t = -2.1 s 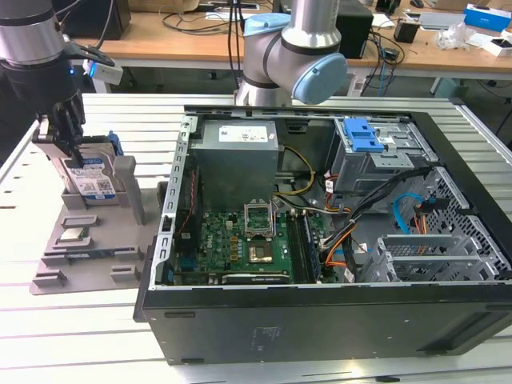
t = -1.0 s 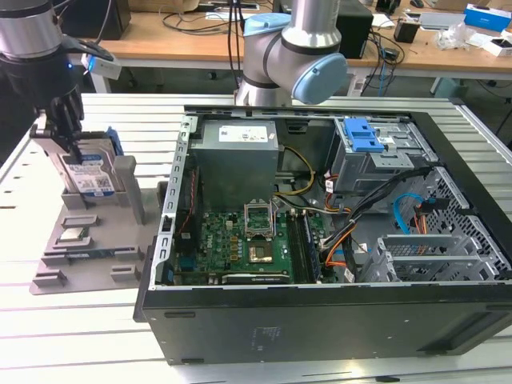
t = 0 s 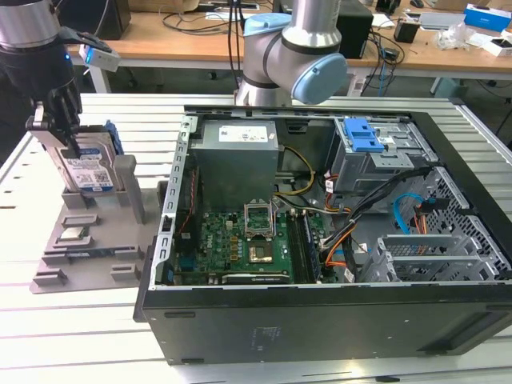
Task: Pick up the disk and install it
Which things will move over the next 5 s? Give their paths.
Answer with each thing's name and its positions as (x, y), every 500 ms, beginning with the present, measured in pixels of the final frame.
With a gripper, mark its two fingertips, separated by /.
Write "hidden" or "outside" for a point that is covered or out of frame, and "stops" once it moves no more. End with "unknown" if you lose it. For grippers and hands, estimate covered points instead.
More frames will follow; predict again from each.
hard drive in blue caddy: (86, 161) (86, 160) (86, 159) (84, 155) (83, 152) (82, 150) (82, 149) (81, 146) (80, 141) (78, 137) (77, 134)
gripper: (77, 146)/(72, 157) (77, 145)/(72, 156) (76, 144)/(72, 155) (74, 137)/(70, 148) (73, 134)/(69, 145) (73, 132)/(68, 144) (72, 131)/(68, 142) (71, 128)/(67, 139) (70, 123)/(65, 134) (68, 118)/(63, 129) (66, 114)/(62, 125)

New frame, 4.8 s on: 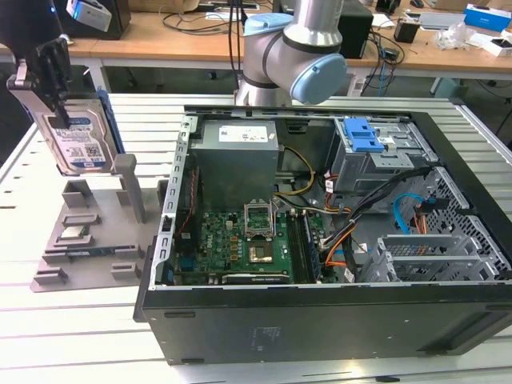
hard drive in blue caddy: (78, 135) (75, 131) (74, 128) (73, 127) (72, 124) (71, 121) (71, 119) (69, 117) (68, 114) (67, 112) (66, 107)
gripper: (67, 115)/(62, 126) (66, 111)/(61, 123) (64, 109)/(60, 120) (64, 106)/(59, 117) (63, 104)/(57, 115) (62, 101)/(57, 112) (61, 98)/(55, 109) (60, 96)/(54, 107) (59, 93)/(53, 104) (58, 90)/(52, 101) (56, 86)/(51, 97)

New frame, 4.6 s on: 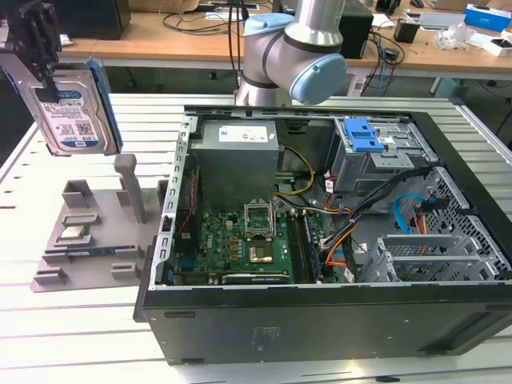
hard drive in blue caddy: (67, 111) (65, 106) (64, 101) (62, 96) (60, 90) (59, 86) (57, 82) (55, 78) (53, 74) (52, 71) (50, 67)
gripper: (57, 90)/(52, 100) (56, 85)/(50, 96) (54, 79)/(48, 89) (51, 73)/(46, 83) (50, 68)/(44, 79) (48, 64)/(42, 74) (47, 60)/(41, 70) (45, 54)/(38, 65) (43, 50)/(36, 60) (42, 47)/(36, 57) (41, 43)/(34, 53)

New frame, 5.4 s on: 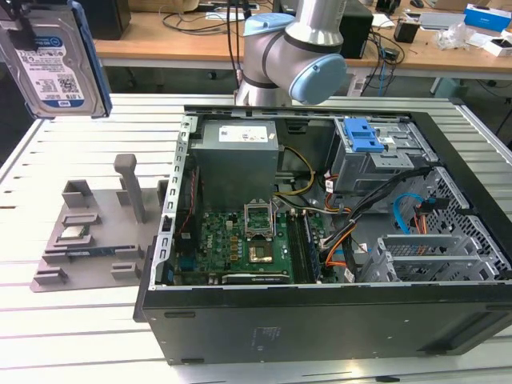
hard drive in blue caddy: (49, 64) (45, 55) (42, 48) (39, 42) (41, 42) (46, 42) (59, 42) (79, 42) (99, 42) (116, 43) (135, 44)
gripper: (39, 39)/(32, 49) (36, 31)/(29, 41) (32, 19)/(25, 29) (31, 16)/(23, 25) (31, 15)/(24, 24) (37, 16)/(30, 25) (51, 16)/(44, 25) (69, 17)/(63, 26) (88, 17)/(83, 26) (106, 18)/(102, 27) (129, 19)/(126, 28)

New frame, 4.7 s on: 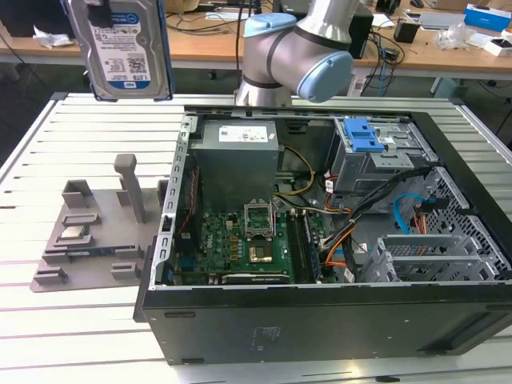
hard drive in blue caddy: (123, 43) (143, 44) (161, 44) (177, 44) (193, 44) (211, 44) (227, 45) (240, 45) (255, 45) (270, 45) (285, 45)
gripper: (114, 18)/(110, 27) (135, 19)/(132, 28) (153, 19)/(151, 28) (166, 20)/(164, 29) (185, 20)/(185, 29) (205, 21)/(206, 30) (223, 22)/(223, 30) (236, 22)/(238, 31) (254, 22)/(256, 31) (277, 23)/(280, 32) (289, 23)/(293, 32)

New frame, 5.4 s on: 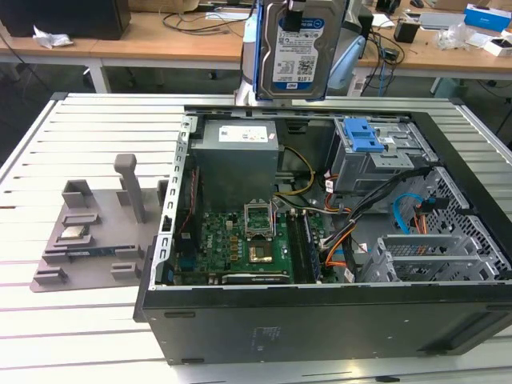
hard drive in blue caddy: (298, 46) (298, 47) (300, 50) (302, 54) (303, 57) (304, 60) (304, 62) (304, 64) (306, 67) (306, 70) (308, 72)
gripper: (290, 23)/(294, 32) (290, 24)/(294, 33) (291, 26)/(295, 35) (293, 30)/(297, 40) (294, 33)/(298, 43) (295, 36)/(299, 46) (295, 39)/(300, 49) (296, 40)/(300, 50) (297, 43)/(301, 53) (298, 45)/(302, 56) (298, 47)/(303, 58)

